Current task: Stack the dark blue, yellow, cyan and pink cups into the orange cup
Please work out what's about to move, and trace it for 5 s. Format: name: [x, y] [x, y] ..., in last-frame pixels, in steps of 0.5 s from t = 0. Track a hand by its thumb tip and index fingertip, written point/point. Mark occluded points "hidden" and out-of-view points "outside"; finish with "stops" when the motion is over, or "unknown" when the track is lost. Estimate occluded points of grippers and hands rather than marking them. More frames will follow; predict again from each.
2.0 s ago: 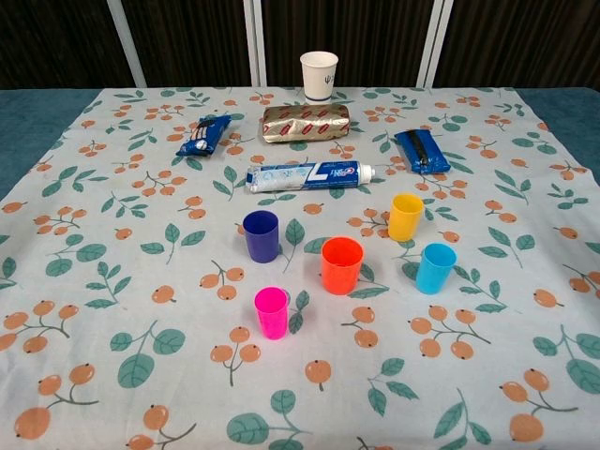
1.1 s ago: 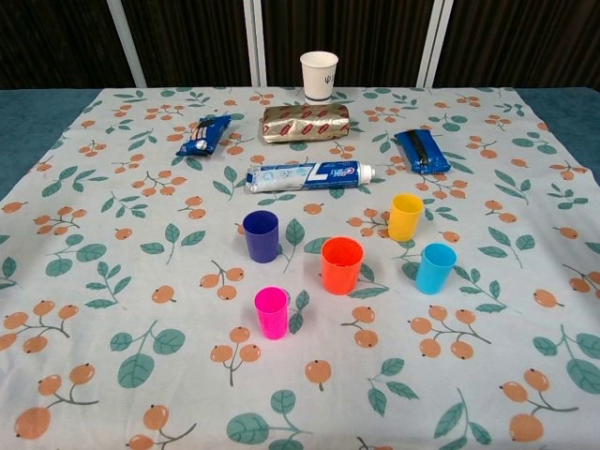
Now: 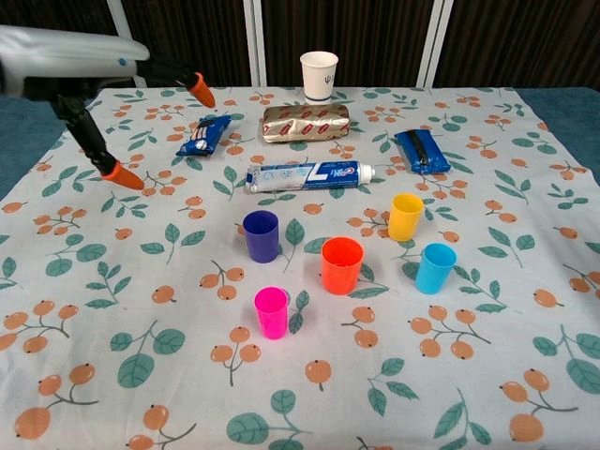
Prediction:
dark blue cup: [262, 236] [262, 236] [262, 236] [260, 236] [260, 232] [311, 190] [364, 206] [354, 226] [345, 251] [342, 263] [342, 263]
left robot hand: [141, 186]/[211, 104] [214, 233]/[270, 171] [239, 246]/[275, 205] [246, 244]/[273, 213] [251, 237]/[273, 211] [301, 196]/[324, 165] [353, 214]/[378, 182] [345, 235]/[370, 203] [320, 255]/[375, 192] [276, 194]/[340, 90] [109, 130]/[145, 13]

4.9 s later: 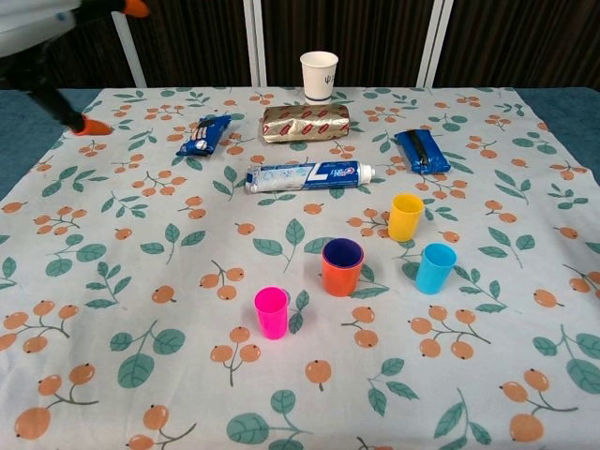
yellow cup: [405, 217] [405, 217] [405, 217] [405, 217] [405, 217] [405, 217] [405, 217] [401, 211] [384, 203] [364, 210] [350, 225]
right robot hand: outside outside [517, 176]/[485, 91] [411, 200]/[387, 149] [410, 214]/[392, 175] [410, 217]/[397, 186] [413, 219]/[403, 191] [410, 213]/[400, 185] [395, 204]/[381, 173] [377, 212]/[362, 177] [361, 227]/[347, 192]

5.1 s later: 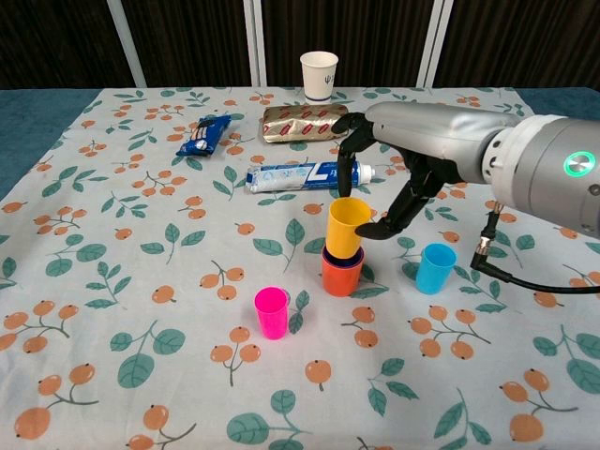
yellow cup: [347, 228] [341, 248] [342, 262] stops
cyan cup: [435, 268] [435, 268] [435, 268] [435, 268] [435, 268] [435, 268] [434, 268] [418, 244] [381, 229] [358, 227] [349, 232]
right robot hand: [357, 231]/[344, 195] [365, 242]/[337, 187] [401, 248]/[366, 175] [449, 259]/[421, 212] [453, 275]/[435, 239] [446, 273]/[431, 242] [441, 273]/[429, 243] [425, 247]/[415, 215] [388, 233]/[376, 199] [363, 230]/[353, 197] [352, 233]/[343, 202]

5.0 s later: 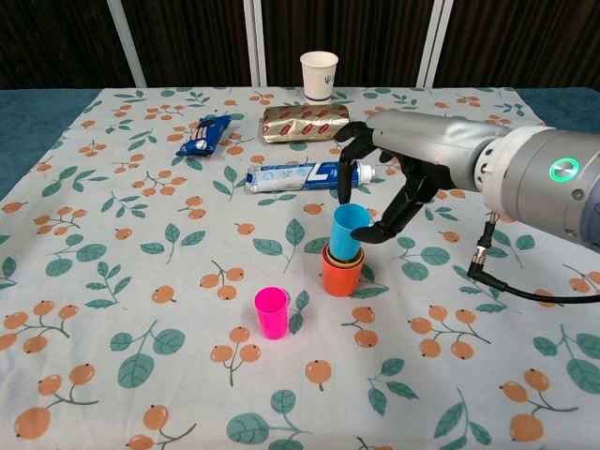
cyan cup: [349, 232] [344, 241] [343, 261] [343, 261] hidden hidden hidden hidden [343, 261] stops
pink cup: [272, 312] [272, 312] [272, 312] [272, 312] [272, 313] [272, 314] [272, 314] [269, 311] [282, 261] [316, 229] [342, 230]
right robot hand: [352, 233]/[343, 202] [348, 246]/[339, 214] [356, 265]/[316, 192] [327, 315]/[288, 251] [296, 325]/[265, 271] [285, 325]/[266, 283] [281, 324]/[266, 288] [275, 320]/[264, 286] [289, 266]/[280, 234] [323, 231]/[314, 202] [351, 231]/[340, 202]

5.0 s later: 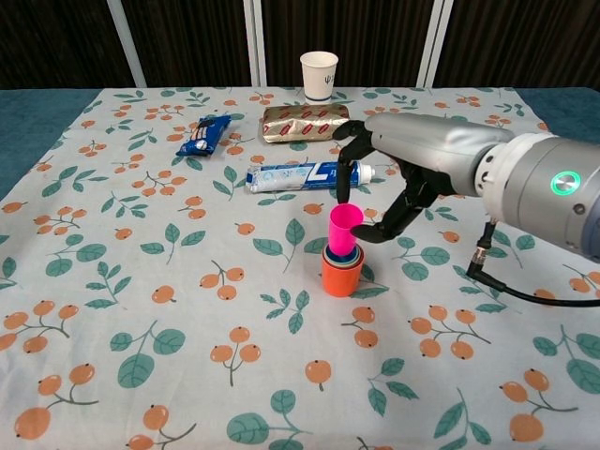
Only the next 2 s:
pink cup: [344, 230] [351, 233] [347, 244] [345, 259] [345, 262]
right robot hand: [352, 231]/[342, 202] [360, 235]/[350, 205] [357, 247]/[345, 218] [373, 236]/[342, 161] [508, 161]/[484, 58]

